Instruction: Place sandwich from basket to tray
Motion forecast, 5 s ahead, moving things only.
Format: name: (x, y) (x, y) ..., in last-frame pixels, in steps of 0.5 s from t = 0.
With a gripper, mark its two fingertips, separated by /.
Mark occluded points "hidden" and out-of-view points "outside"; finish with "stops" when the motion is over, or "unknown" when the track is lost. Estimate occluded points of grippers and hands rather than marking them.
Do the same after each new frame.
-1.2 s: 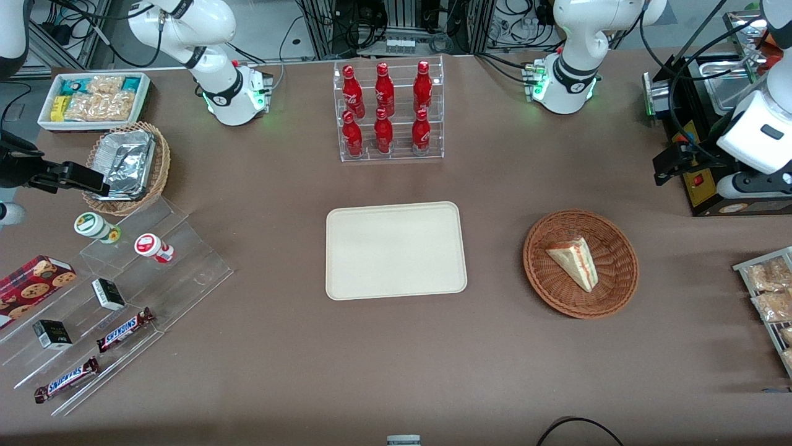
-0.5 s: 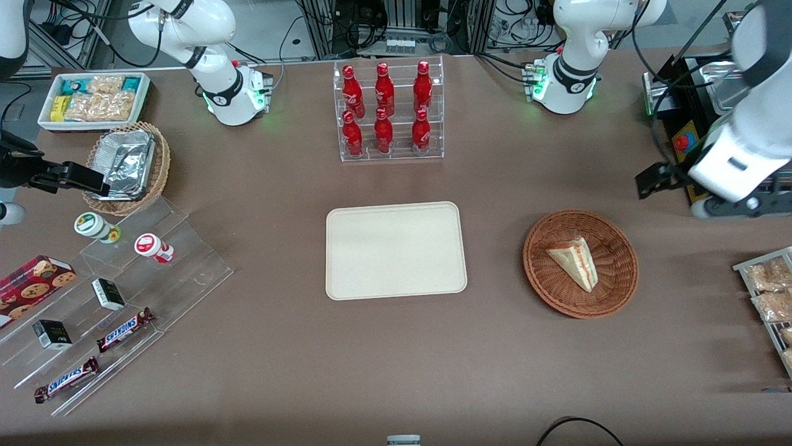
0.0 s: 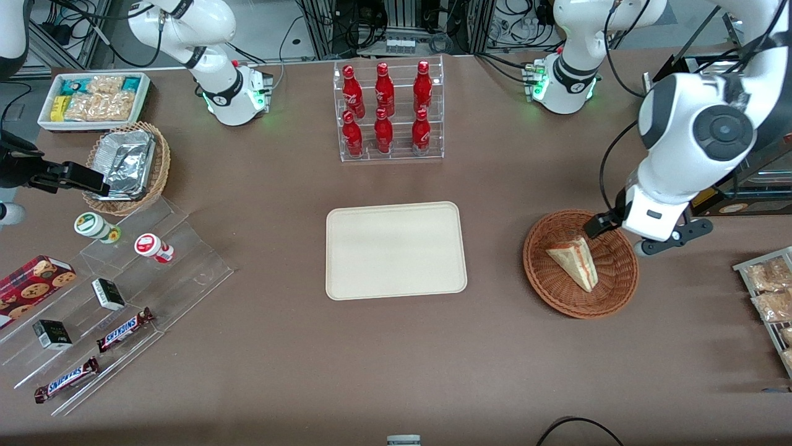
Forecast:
triangular sandwich: (574, 263) (574, 263) (574, 263) (574, 263) (575, 265) (575, 267) (561, 256) (480, 247) (410, 247) (397, 248) (395, 244)
gripper: (594, 234)/(631, 219) (570, 247)/(598, 227) (560, 253)/(585, 233) (560, 253)/(585, 234) (559, 257)/(580, 240) (569, 256)/(576, 250) (555, 236)/(560, 234) (471, 220)/(476, 219) (408, 223)/(413, 222) (394, 226)/(399, 226) (386, 225)/(401, 224)

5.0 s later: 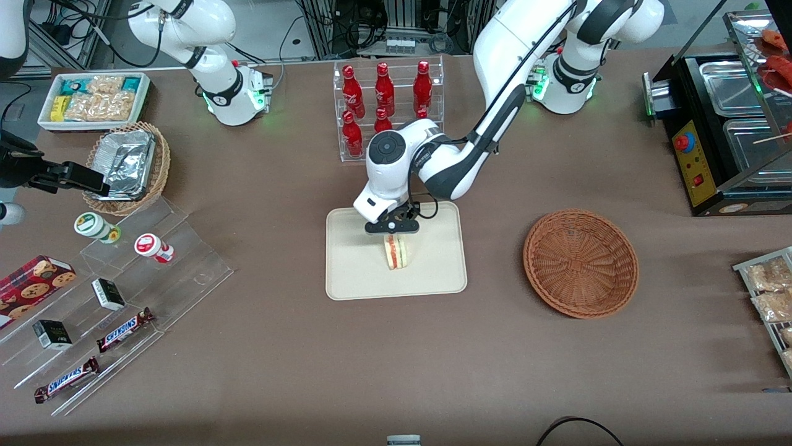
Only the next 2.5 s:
gripper: (385, 225)/(402, 224) (384, 222)/(420, 216) (464, 221)/(504, 205) (556, 200)/(602, 188) (623, 180)/(673, 175) (643, 169)/(694, 166)

